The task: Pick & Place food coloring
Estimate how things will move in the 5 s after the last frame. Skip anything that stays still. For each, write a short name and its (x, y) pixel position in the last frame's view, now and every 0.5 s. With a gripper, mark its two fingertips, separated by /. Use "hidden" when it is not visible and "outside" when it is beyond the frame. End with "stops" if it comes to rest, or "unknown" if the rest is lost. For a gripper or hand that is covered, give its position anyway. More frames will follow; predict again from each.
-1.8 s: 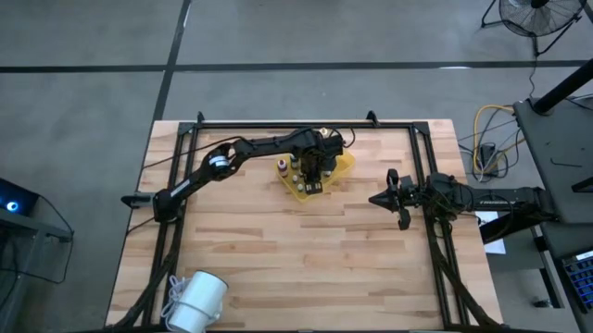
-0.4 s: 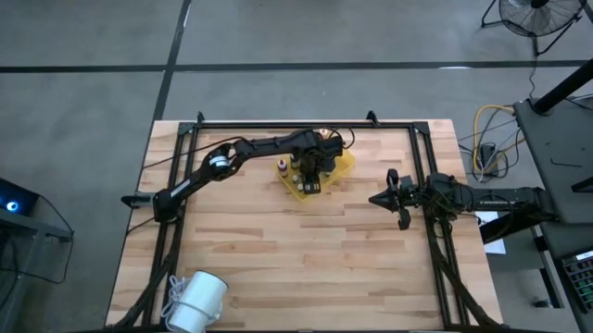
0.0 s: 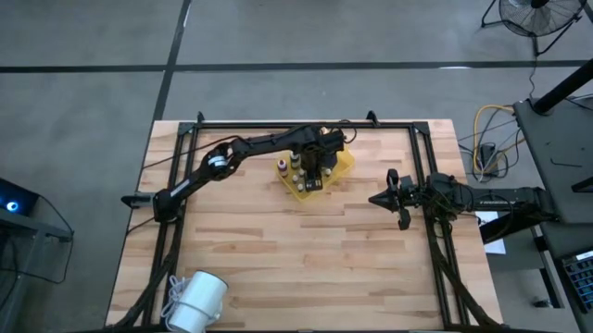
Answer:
robot's left gripper: (313, 171)/(313, 177) (315, 166)/(317, 171) (325, 168)/(326, 173) (330, 169)/(331, 175) (330, 175)/(331, 180) (317, 168)/(318, 174) (293, 154)/(295, 160) (286, 151)/(286, 152) (289, 147)/(289, 147) (289, 147)/(289, 147) (279, 150)/(279, 150)

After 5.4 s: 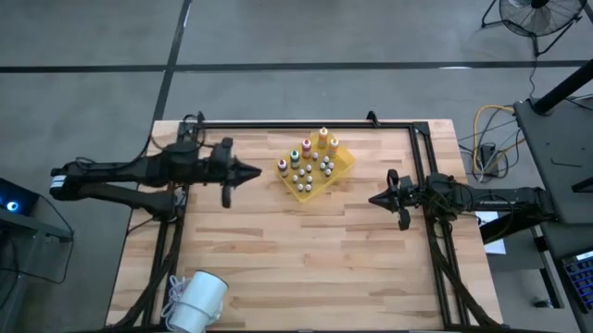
robot's left gripper: (261, 169)/(261, 169) (236, 187)/(236, 187) (229, 193)/(229, 193) (230, 192)/(230, 192) (232, 195)/(232, 195) stops

